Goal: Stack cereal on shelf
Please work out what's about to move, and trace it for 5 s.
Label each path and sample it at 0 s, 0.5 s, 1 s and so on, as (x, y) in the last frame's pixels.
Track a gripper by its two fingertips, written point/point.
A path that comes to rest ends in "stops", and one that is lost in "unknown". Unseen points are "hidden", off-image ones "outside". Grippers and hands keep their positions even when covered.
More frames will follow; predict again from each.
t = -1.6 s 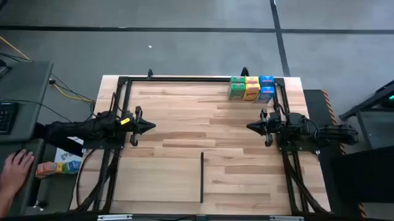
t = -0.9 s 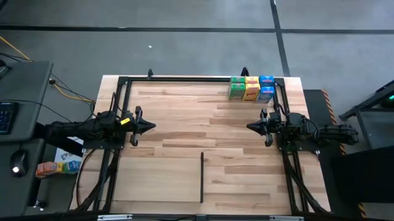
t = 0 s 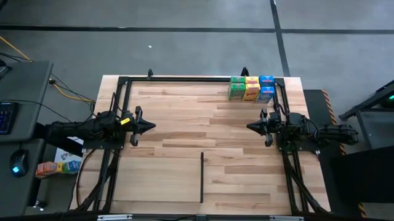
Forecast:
robot's left gripper: (156, 126)/(155, 126) (155, 126)/(155, 126) (141, 101)/(141, 101) (159, 86)/(159, 87) (161, 79)/(162, 80) (162, 79)/(163, 80) (165, 84)/(165, 86) stops
robot's right gripper: (246, 126)/(246, 126) (246, 126)/(246, 126) (246, 126)/(246, 126) (246, 123)/(246, 123) (281, 81)/(281, 81) (271, 92)/(278, 91) (268, 93)/(273, 88) (267, 91)/(270, 85) (266, 92)/(270, 85) (263, 93)/(268, 85) (265, 96)/(270, 88)

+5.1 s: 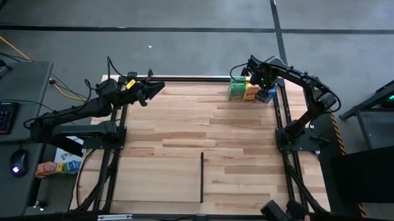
blue cereal box: (265, 95) (265, 95) (265, 95) (265, 95) (265, 96) (269, 100) (252, 115) (220, 129) (186, 143) (186, 155) (185, 160)
robot's right gripper: (266, 96)/(271, 87) (264, 93)/(268, 84) (265, 95)/(270, 86) (262, 96)/(267, 88) (264, 96)/(268, 90) (271, 100)/(273, 95) (253, 113)/(255, 111) (213, 116)/(213, 111) (191, 143)/(192, 137) (192, 158)/(193, 152) (189, 160)/(190, 153)

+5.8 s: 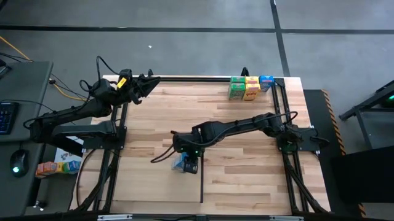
blue cereal box: (183, 162) (182, 160) (182, 161) (177, 157) (172, 153) (169, 141) (166, 136) (166, 136) (172, 140) (179, 146) (187, 151)
robot's left gripper: (161, 78)/(160, 80) (161, 78)/(160, 80) (160, 110)/(158, 112) (139, 123)/(137, 131) (148, 124)/(145, 136) (162, 129)/(159, 141) (165, 133)/(163, 144) (164, 136)/(163, 141) (164, 135)/(163, 139) (174, 141)/(174, 145) (186, 154)/(186, 158)
robot's right gripper: (188, 162)/(189, 156) (190, 162)/(191, 156) (191, 162)/(192, 156) (190, 160)/(191, 154) (180, 153)/(182, 148) (177, 142)/(179, 136) (174, 139)/(175, 133) (175, 142)/(176, 135) (198, 137)/(200, 126) (206, 120)/(209, 109) (208, 118)/(212, 107)

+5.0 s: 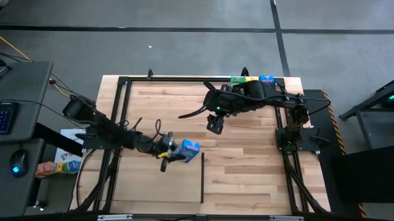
blue cereal box: (187, 151) (189, 156) (189, 160) (185, 162) stops
robot's left gripper: (186, 154)/(186, 158) (190, 159)/(189, 164) (191, 161)/(189, 167) (190, 161)/(187, 170) (183, 155)/(179, 165) (174, 153)/(169, 162) (179, 152)/(179, 152) (181, 155)/(181, 155) (179, 159)/(179, 159) (176, 147)/(176, 147) (168, 133)/(168, 133)

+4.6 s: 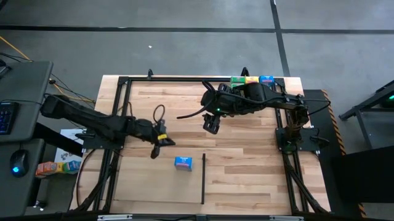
robot's left gripper: (175, 144)/(175, 144) (165, 129)/(165, 129) (143, 115)/(143, 115) (136, 112)/(136, 112) (136, 112)/(136, 112) (136, 112)/(136, 112) (137, 109)/(137, 109) stops
robot's right gripper: (203, 115)/(208, 104) (203, 116)/(208, 104) (202, 118)/(206, 107) (193, 121)/(197, 109) (183, 126)/(185, 115) (179, 132)/(180, 119) (182, 160)/(182, 147) (182, 163)/(184, 151) (182, 167)/(183, 155) (184, 167)/(186, 156) (185, 169)/(186, 158)

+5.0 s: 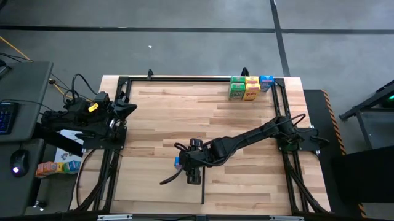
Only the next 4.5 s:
blue cereal box: (183, 164) (183, 164) (186, 163) (187, 164) (190, 164) (190, 163) (191, 162) stops
robot's right gripper: (185, 169)/(186, 158) (185, 168)/(186, 159) (188, 166)/(189, 159) (191, 166)/(191, 159) (193, 165)/(193, 159) (192, 164)/(193, 158) (192, 165)/(193, 155) (190, 166)/(191, 155) (182, 158)/(184, 145) (195, 132)/(199, 121)

